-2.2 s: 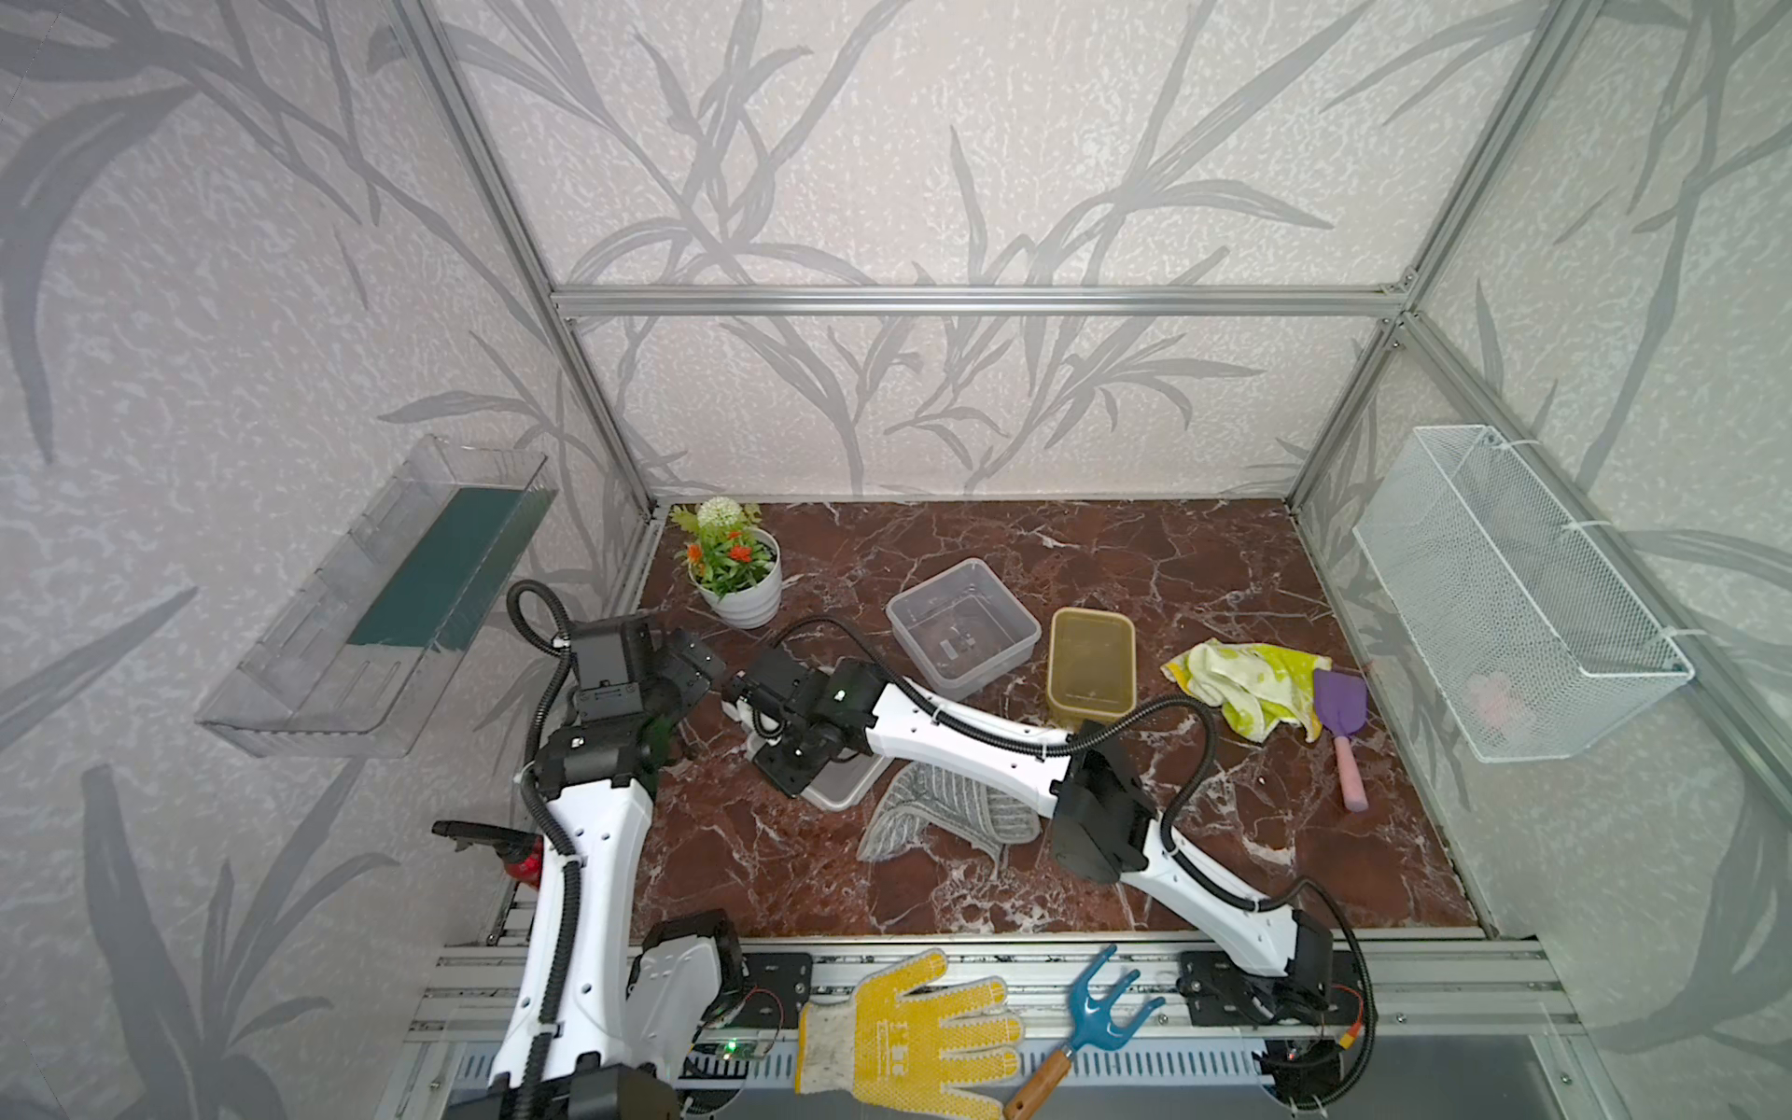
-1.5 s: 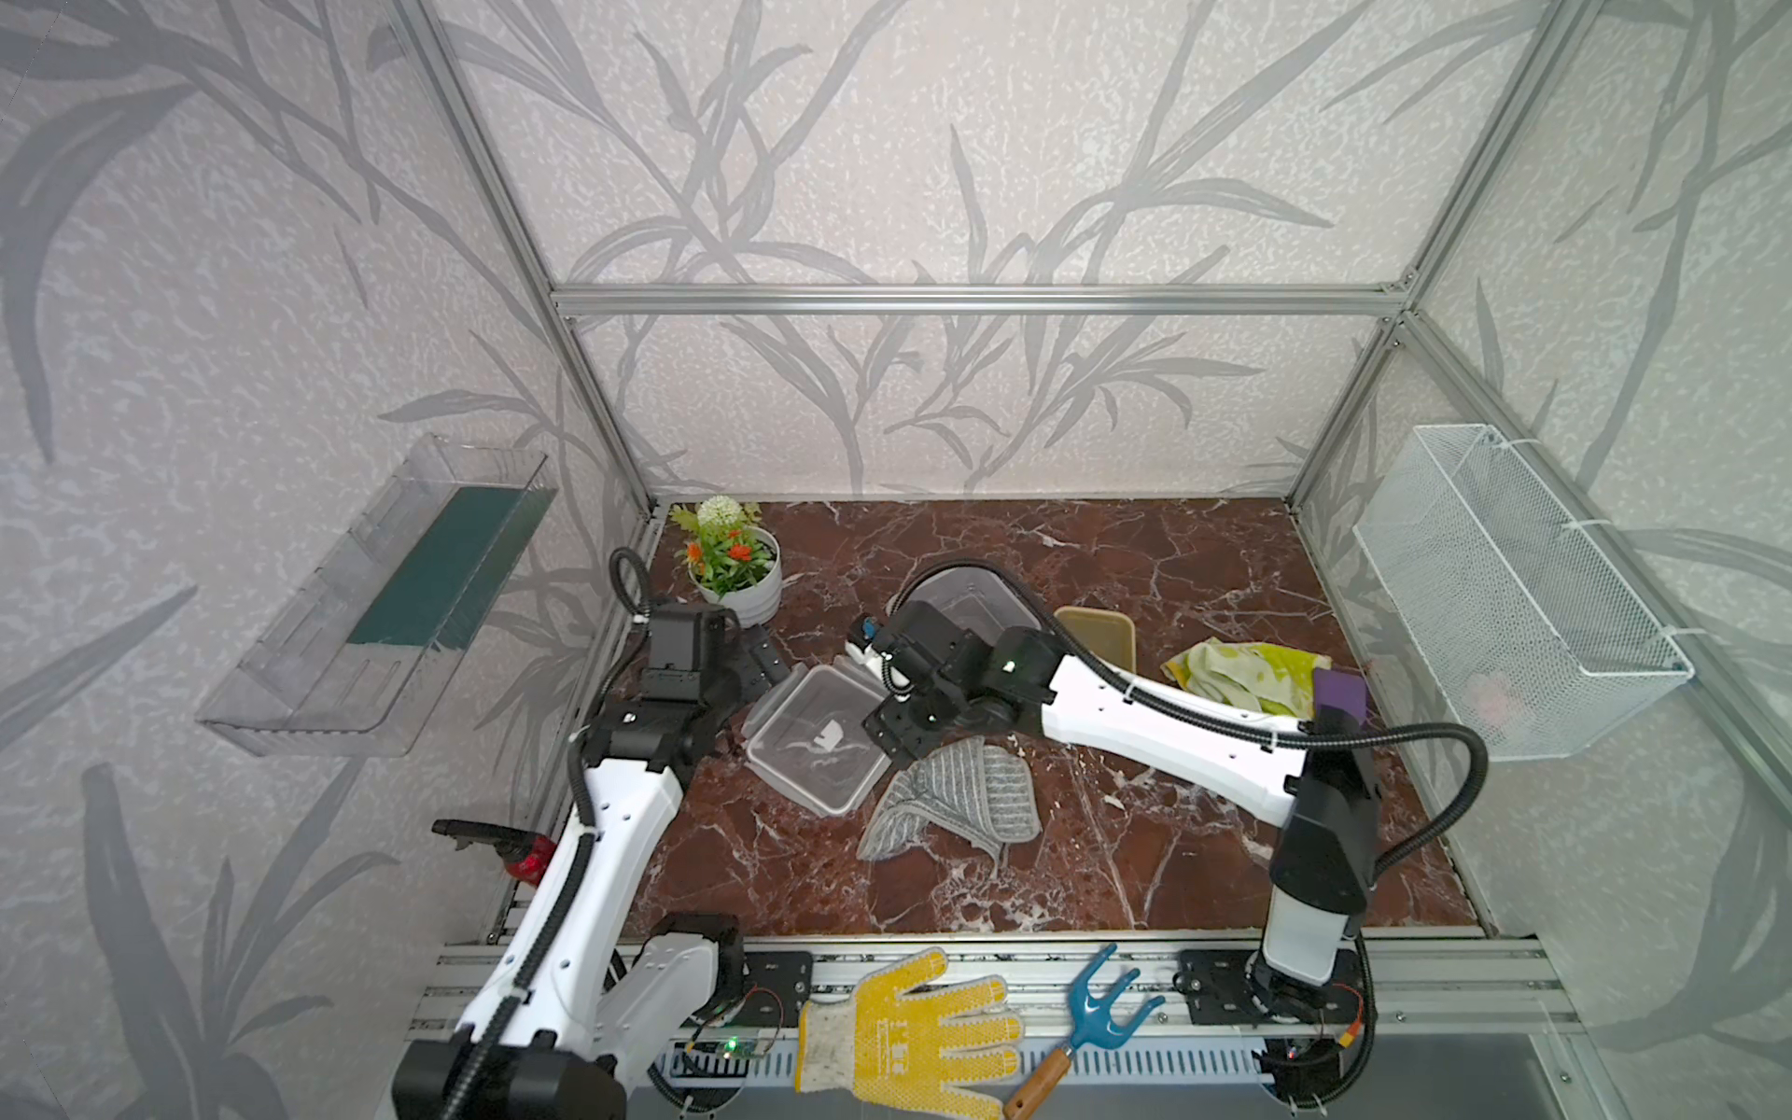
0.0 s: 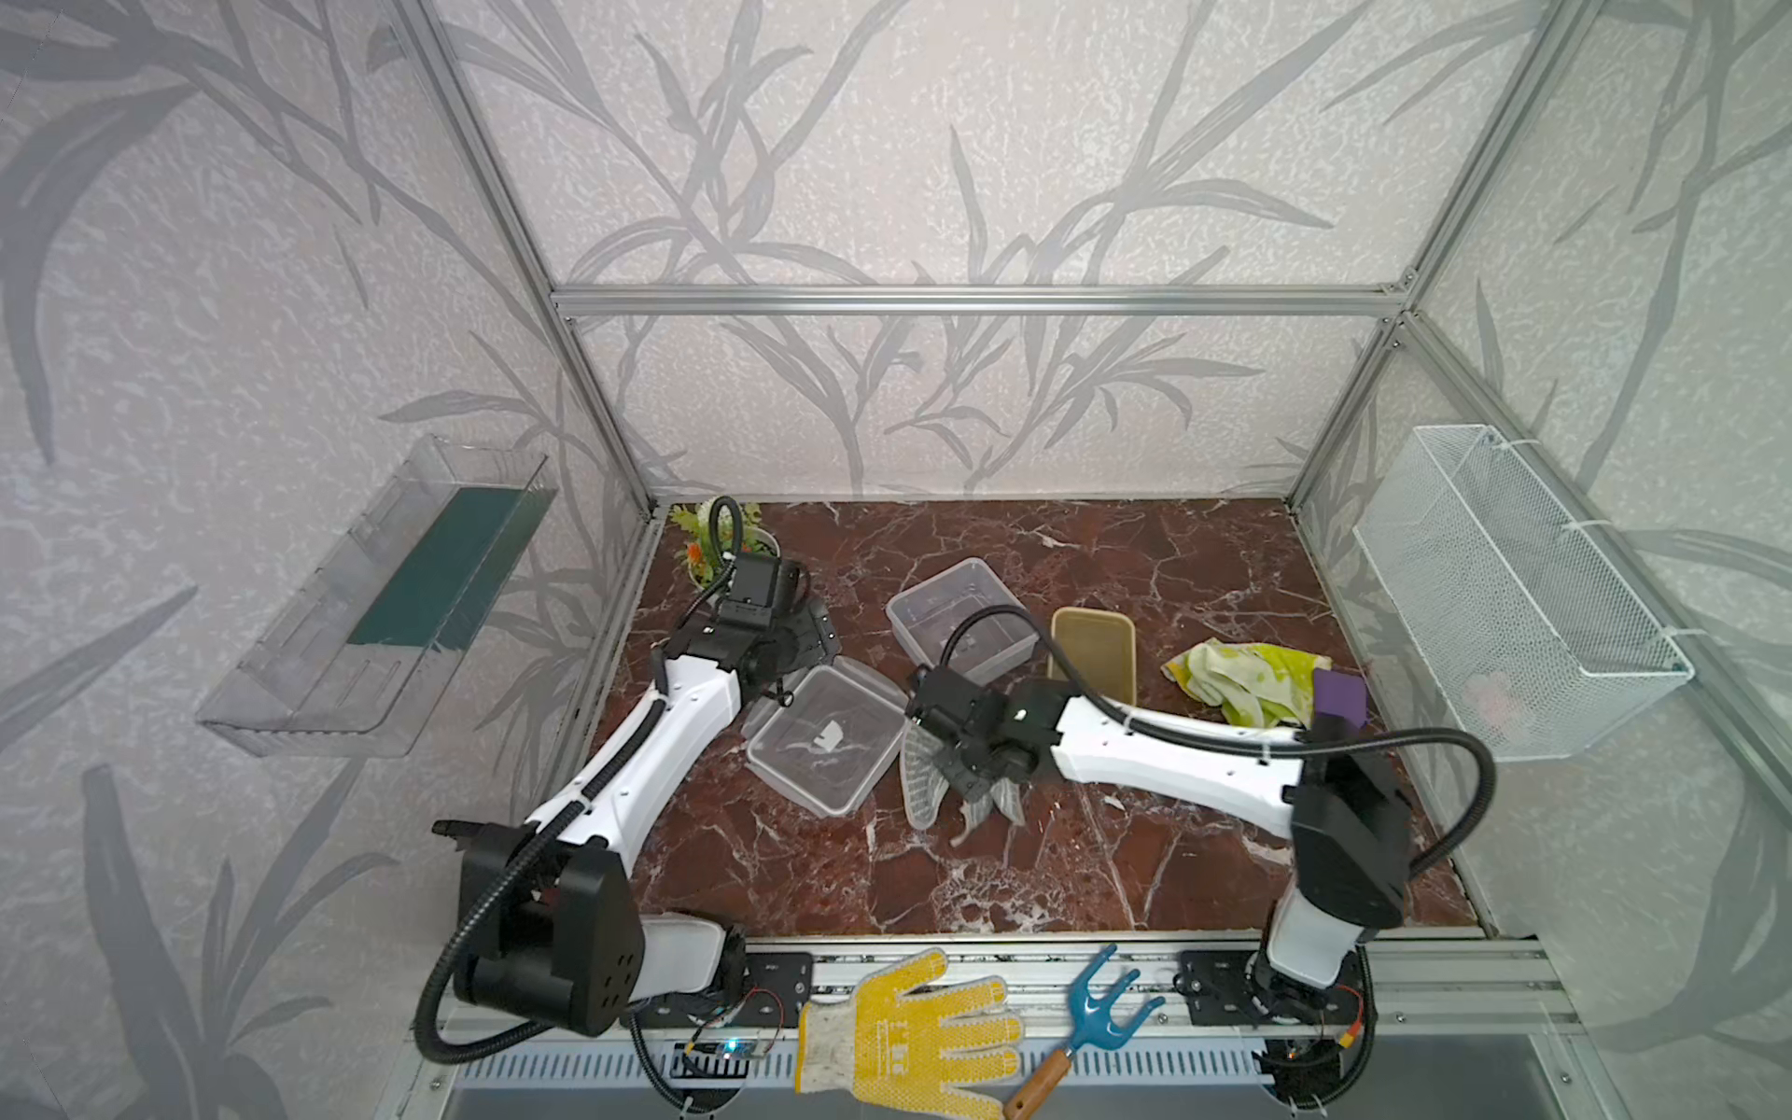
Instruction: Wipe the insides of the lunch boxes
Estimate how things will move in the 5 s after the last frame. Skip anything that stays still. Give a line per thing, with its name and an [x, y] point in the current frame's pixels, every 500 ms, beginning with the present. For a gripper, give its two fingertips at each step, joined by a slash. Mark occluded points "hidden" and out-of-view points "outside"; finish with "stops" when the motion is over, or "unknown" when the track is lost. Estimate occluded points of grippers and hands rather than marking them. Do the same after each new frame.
grey striped cloth: [955, 770] [1015, 655] [1058, 622] [1002, 622] [963, 671] [967, 693] [969, 694] [970, 688] [970, 685] [971, 692] [980, 698]
clear lunch box: [963, 624] [964, 625] [966, 627] [966, 659] [970, 671] [972, 682] stops
robot's left gripper: [762, 659]/[825, 631] [867, 637]/[914, 626] [902, 640]/[918, 637] [905, 646]/[911, 645] [908, 663]/[914, 663] [902, 661]/[929, 655] [895, 662]/[909, 657] [910, 674]/[919, 671] stops
robot's right gripper: [968, 751]/[971, 748] [1059, 632]/[1063, 630] [1089, 618]/[1092, 616] [1036, 609]/[1039, 607] [977, 659]/[980, 658] [981, 696]/[984, 695] [987, 709]/[990, 709] [961, 720]/[964, 719] [927, 717]/[930, 717] [946, 731]/[948, 730] [1008, 727]/[1011, 724]

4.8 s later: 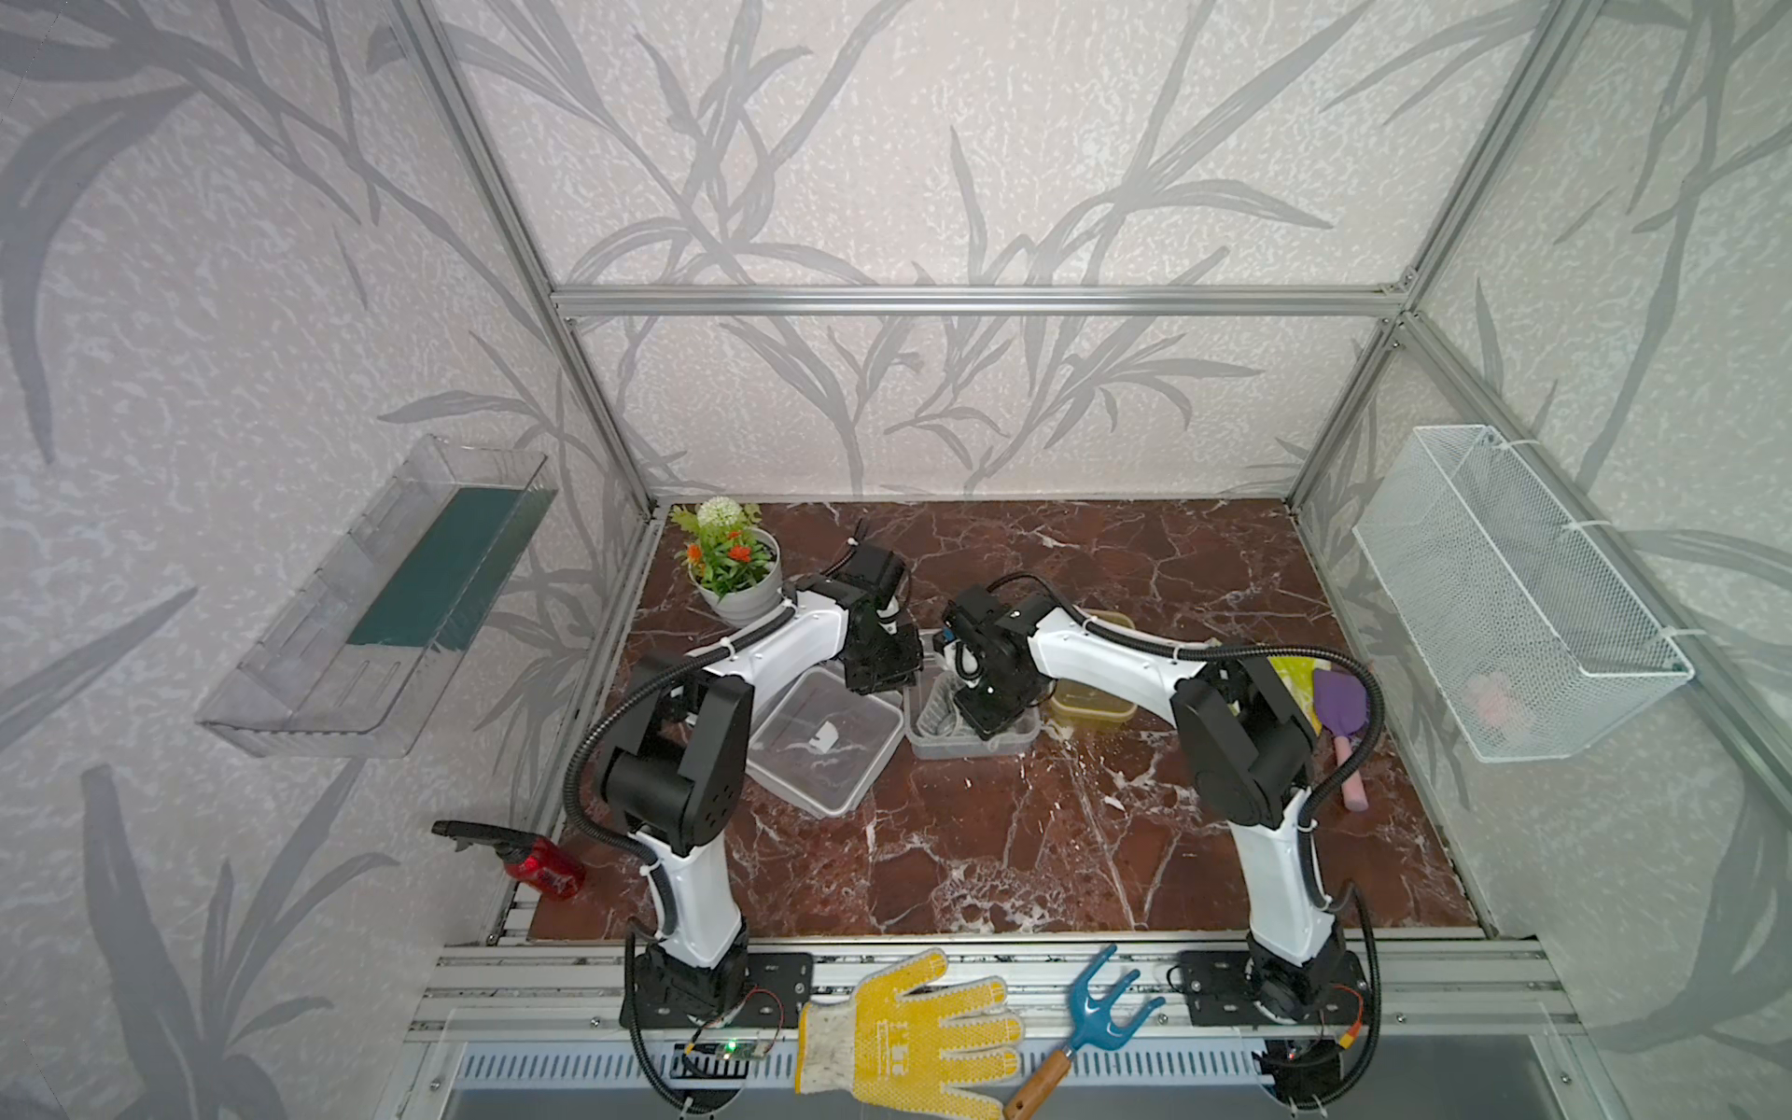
grey striped cloth: [974, 697] [988, 700] [992, 693] [994, 683] [988, 664] [963, 664] stops
robot's right gripper: [981, 732]/[983, 731] [1026, 699]/[1028, 697] [1023, 680]/[1025, 678] [1025, 674]/[1028, 672] [1013, 635]/[1016, 633] [968, 642]/[970, 641] [929, 661]/[931, 660] [925, 703]/[928, 702] [927, 716]/[930, 715] [918, 683]/[921, 684] [928, 665]/[931, 666]

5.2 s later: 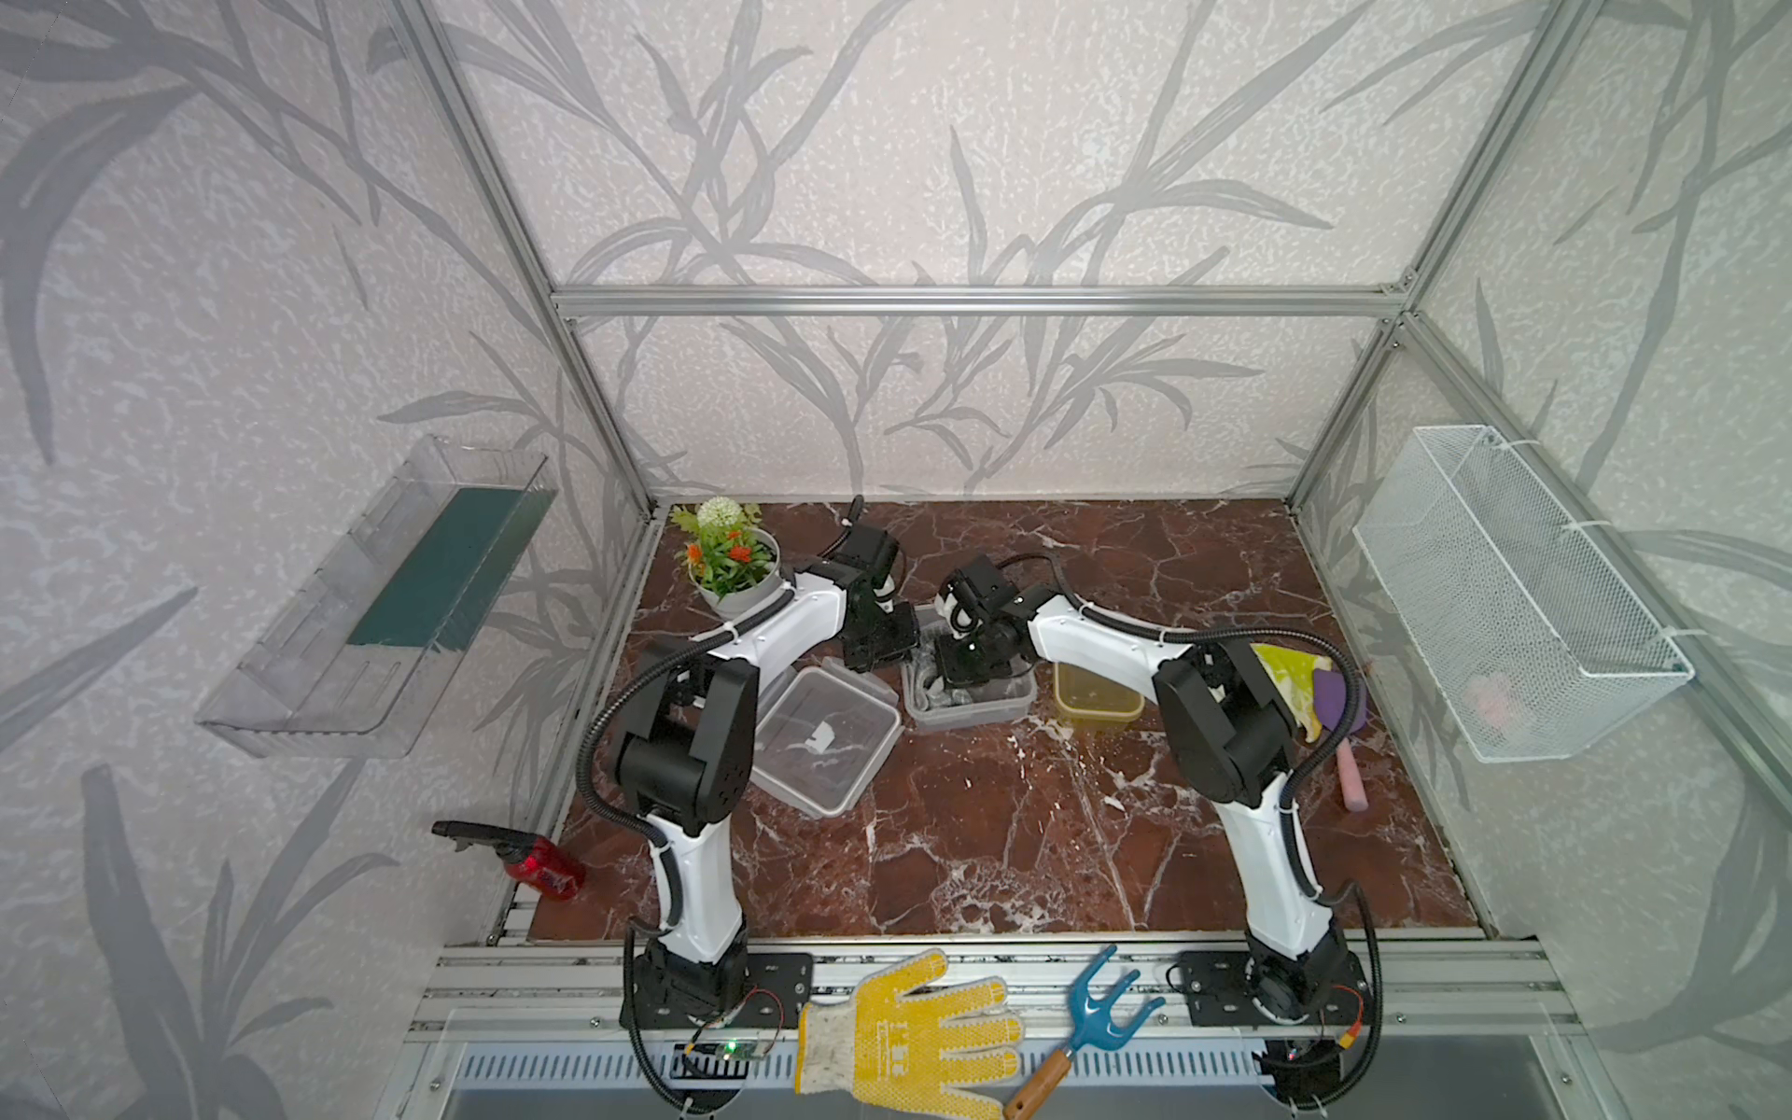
clear lunch box: [969, 664] [972, 664] [969, 662] [966, 661] [963, 644] [969, 650] [973, 652] [977, 643] [981, 629] [983, 631] [986, 649]
robot's right gripper: [941, 679]/[943, 679] [961, 639]/[964, 639] [1000, 638]/[1003, 638] [957, 601]/[960, 600] [987, 600]/[990, 598] [1015, 632]/[1017, 629] [992, 689]/[994, 687] [966, 665]/[969, 664] [989, 632]/[992, 630] [1009, 657]/[1011, 655] [988, 693]/[991, 691]

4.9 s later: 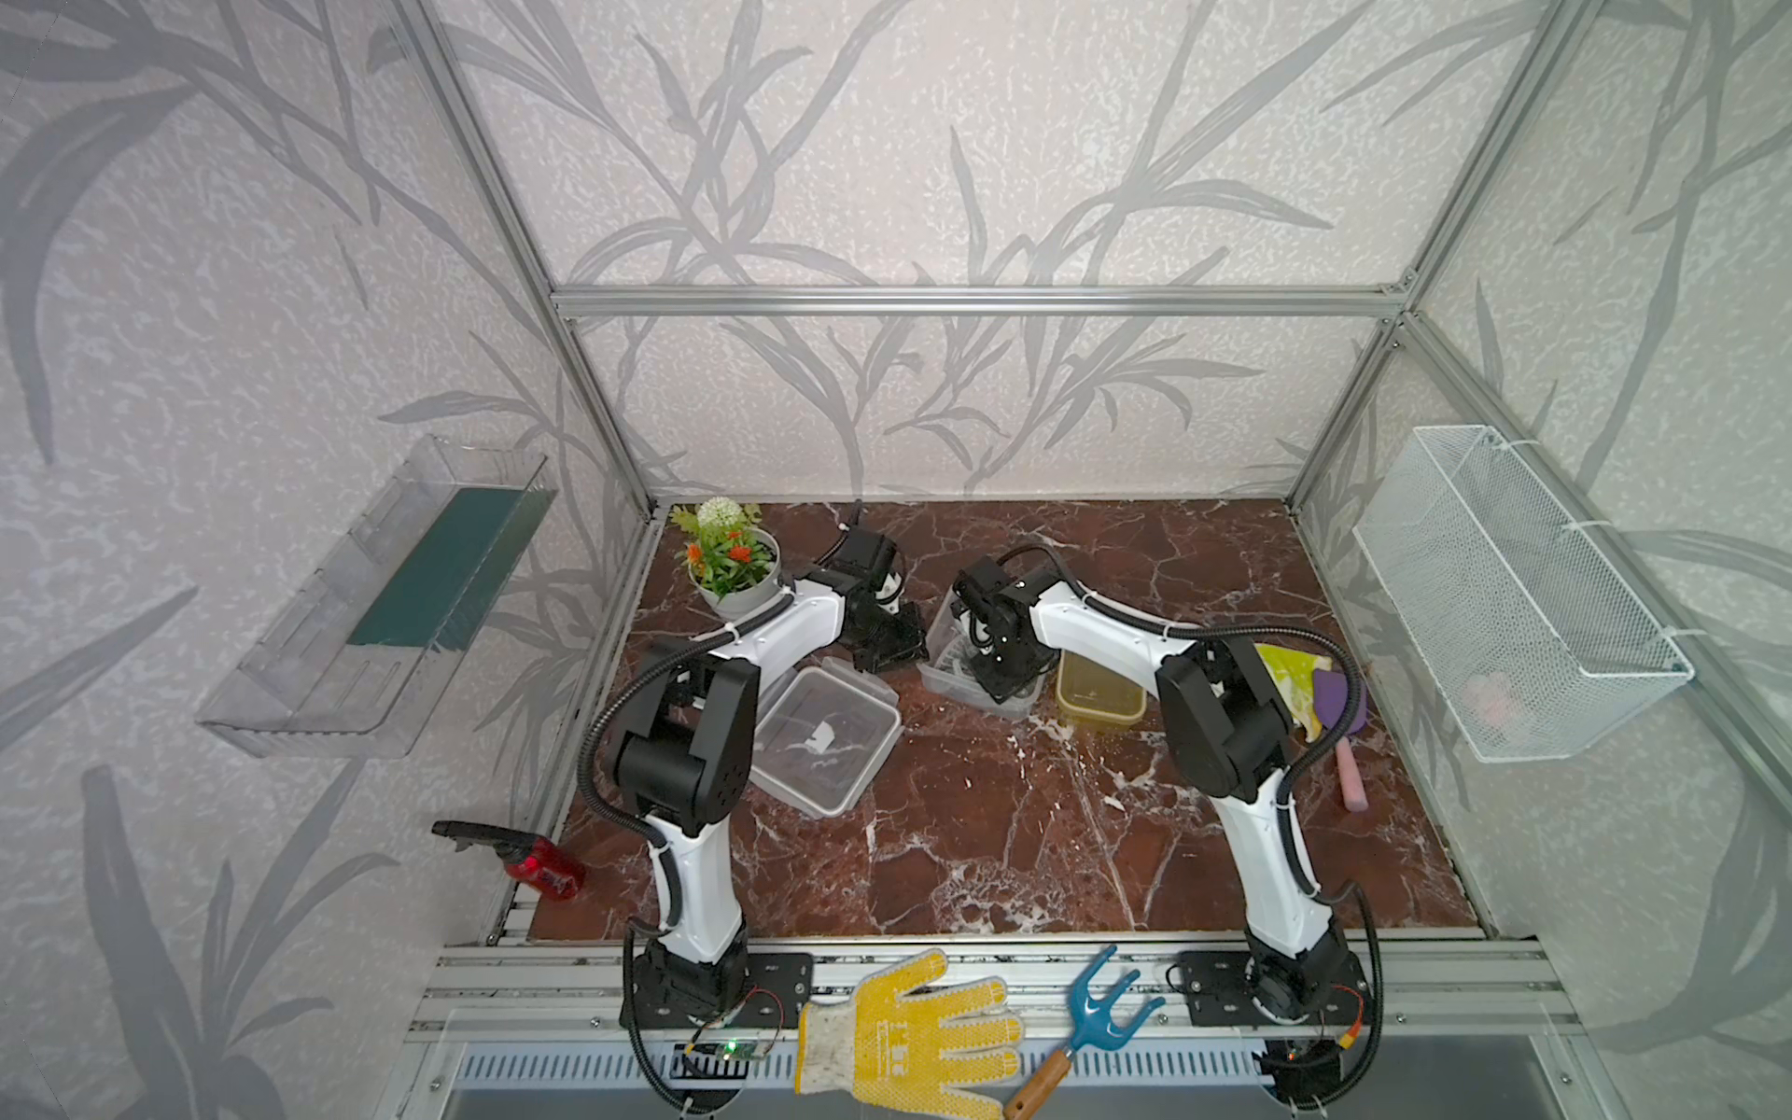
robot's right gripper: [999, 689]/[1002, 688] [938, 668]/[940, 667] [943, 682]/[945, 681] [1017, 679]/[1019, 677] [1027, 644]/[1028, 642] [1021, 651]/[1023, 649] [1034, 643]/[1036, 640] [1018, 613]/[1020, 611] [963, 624]/[965, 623] [938, 635]/[940, 635] [929, 667]/[932, 667]

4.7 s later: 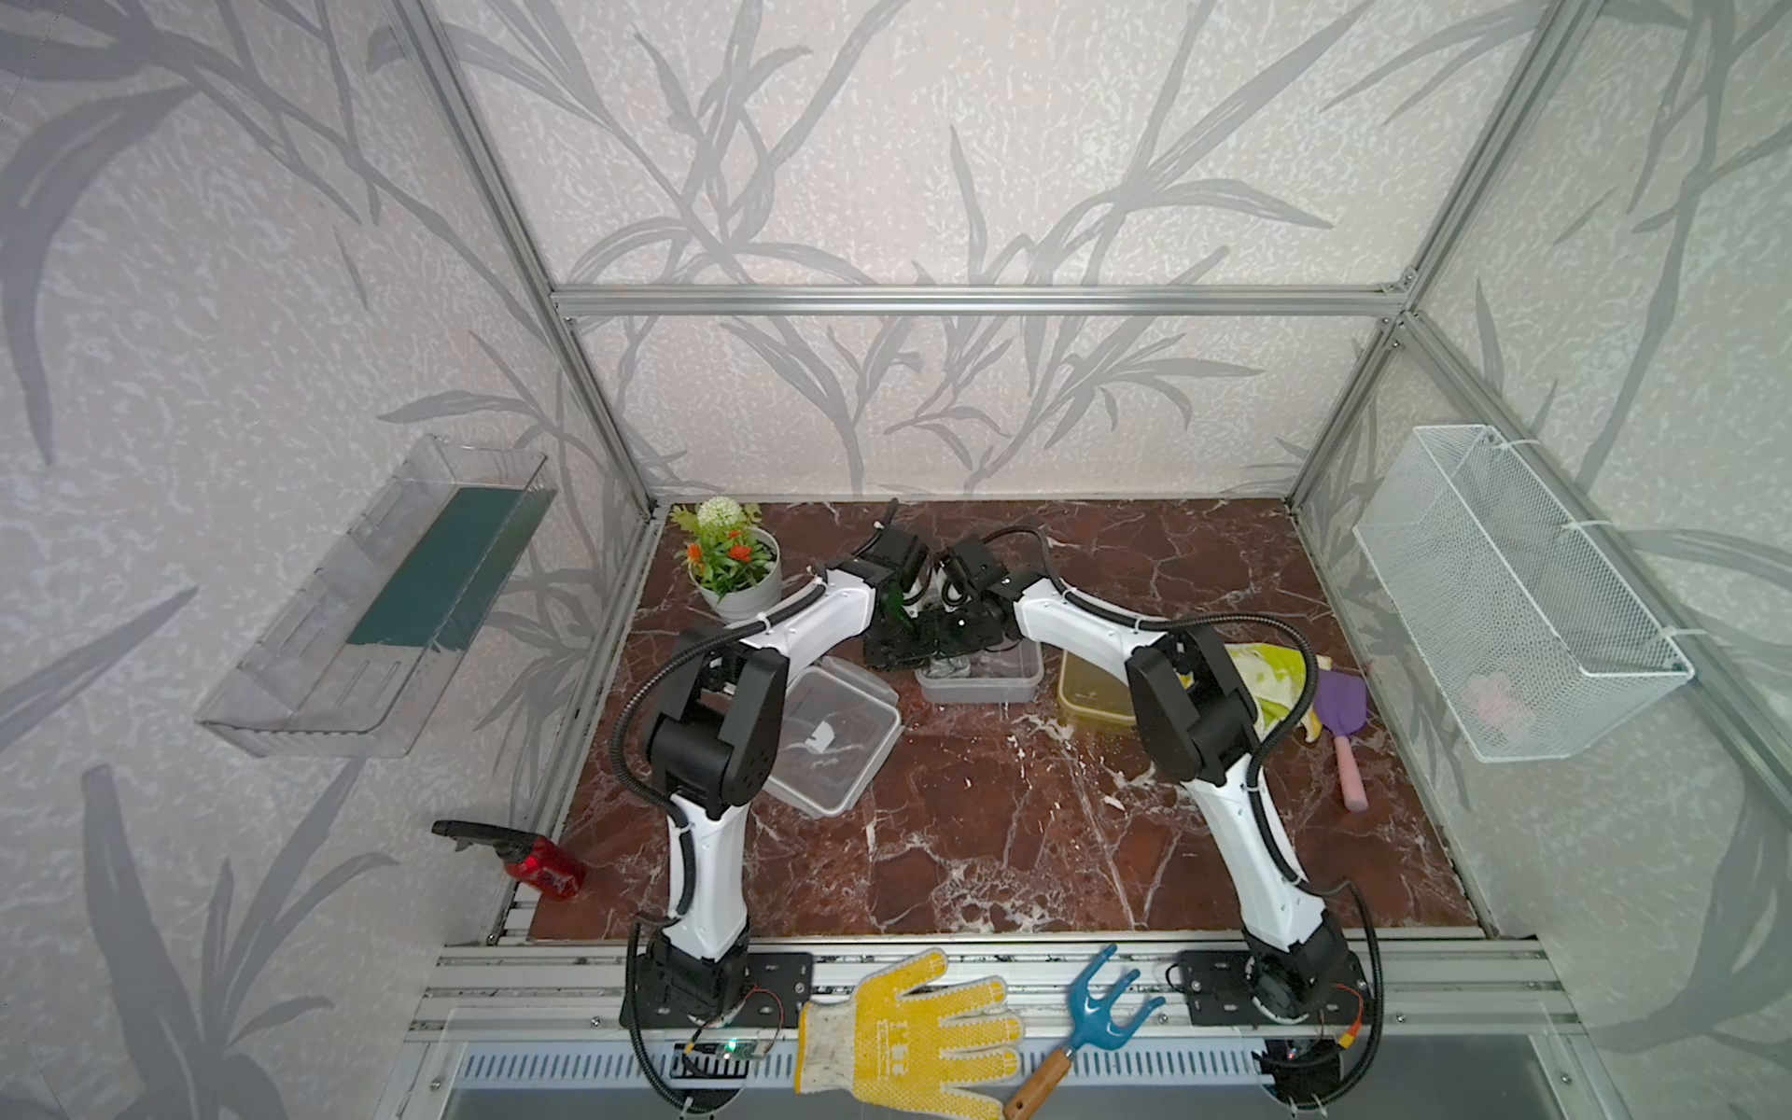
grey striped cloth: [966, 644] [971, 651] [975, 653] [964, 644] [967, 632] [1025, 623] [1083, 614] [1048, 682] [973, 744] [915, 791] [928, 785]
clear lunch box: [980, 638] [976, 644] [973, 645] [959, 639] [938, 635] [932, 633] stops
robot's left gripper: [926, 666]/[930, 665] [920, 667]/[925, 666] [913, 665]/[918, 664] [906, 661]/[910, 660] [870, 654]/[877, 652] [850, 652]/[890, 642] [829, 614]/[892, 599] [791, 605]/[861, 587] [765, 625]/[837, 605] stops
robot's right gripper: [933, 647]/[936, 646] [934, 677]/[937, 676] [1006, 668]/[1009, 666] [996, 656]/[999, 653] [949, 625]/[952, 623] [994, 548]/[998, 547] [1163, 553]/[1168, 552] [1052, 734]/[1056, 732] [964, 770]/[968, 768] [903, 788]/[942, 762] [916, 789]/[975, 749]

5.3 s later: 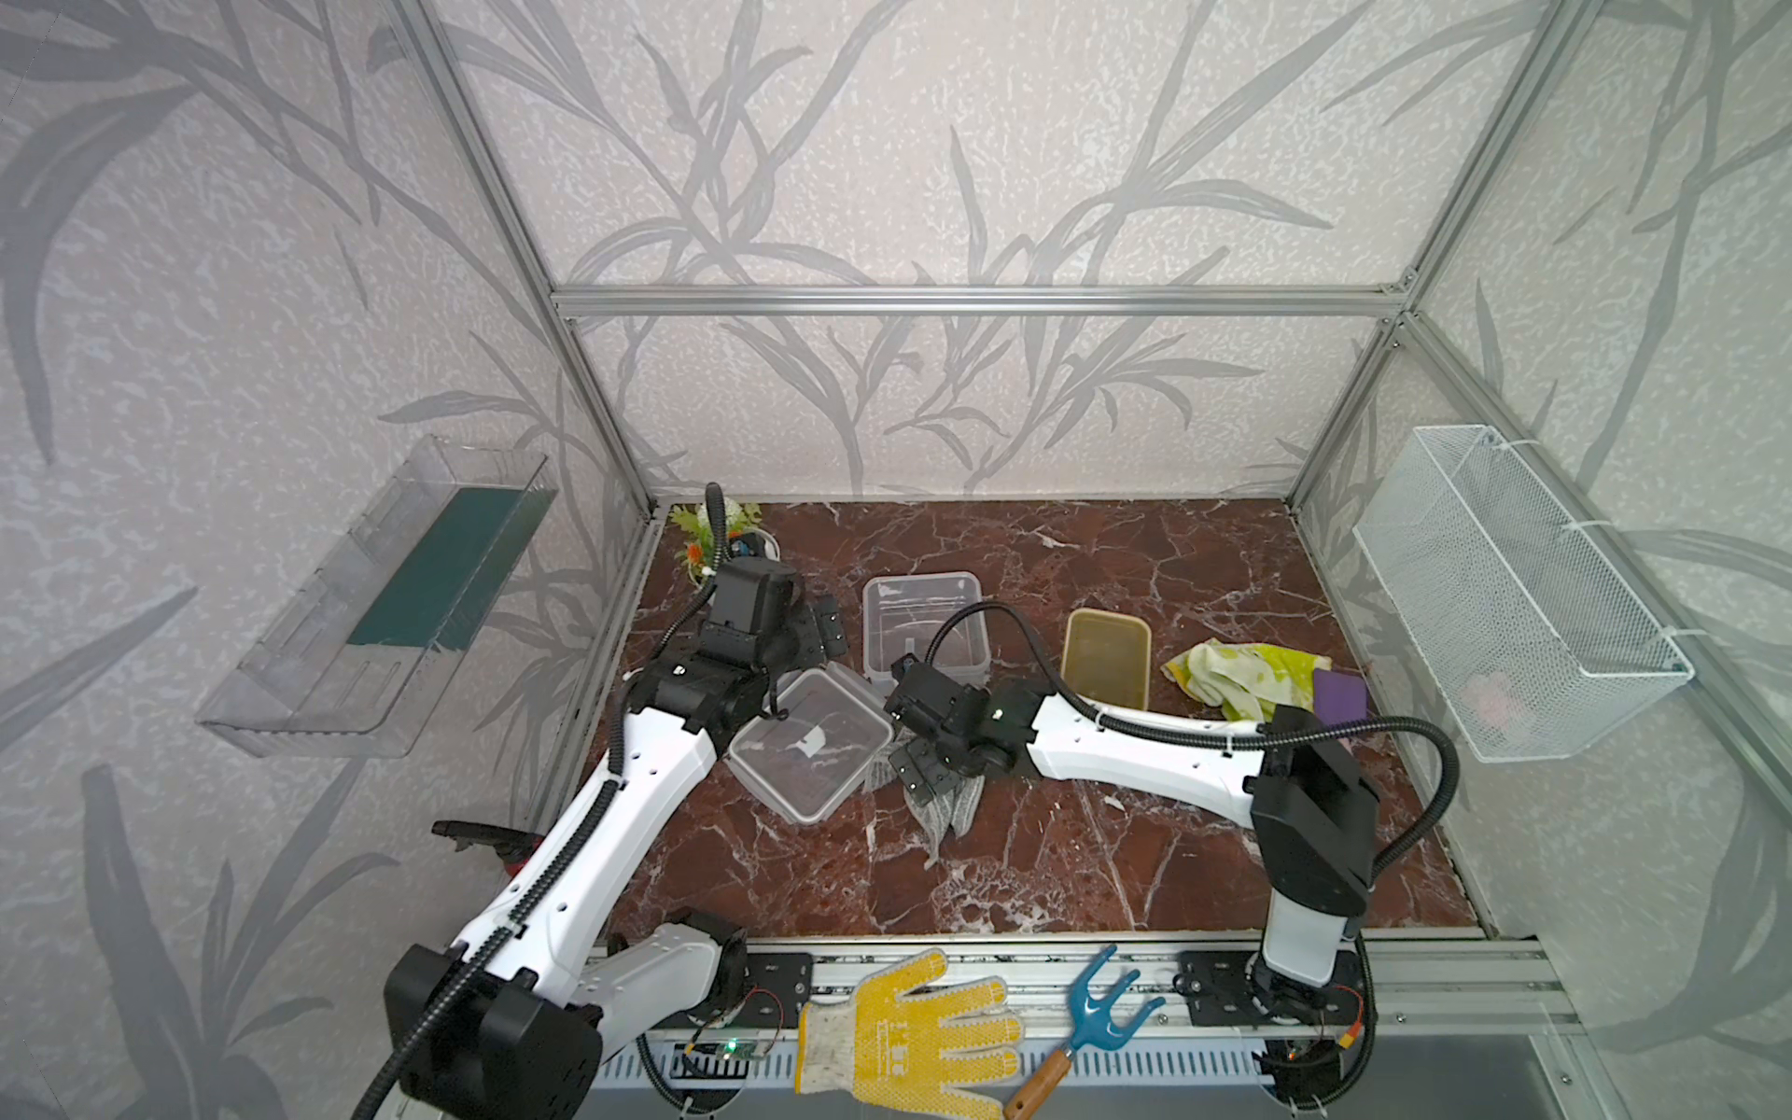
robot's left gripper: [759, 631]/[832, 612] [754, 633]/[829, 615] [769, 633]/[843, 619] [846, 634]/[919, 635] [980, 618]/[1040, 634] [1039, 654]/[1088, 670] [1044, 662]/[1079, 669] [1042, 659]/[1074, 663] [1030, 654]/[1066, 664] stops
robot's right gripper: [910, 767]/[970, 723] [924, 769]/[979, 716] [973, 712]/[1036, 666] [1114, 682]/[1189, 669] [1135, 691]/[1188, 706] [1129, 684]/[1160, 704] [1118, 683]/[1139, 702] [1092, 702]/[1113, 717] [1122, 698]/[1150, 722] [1109, 684]/[1125, 701] [1102, 672]/[1111, 687]

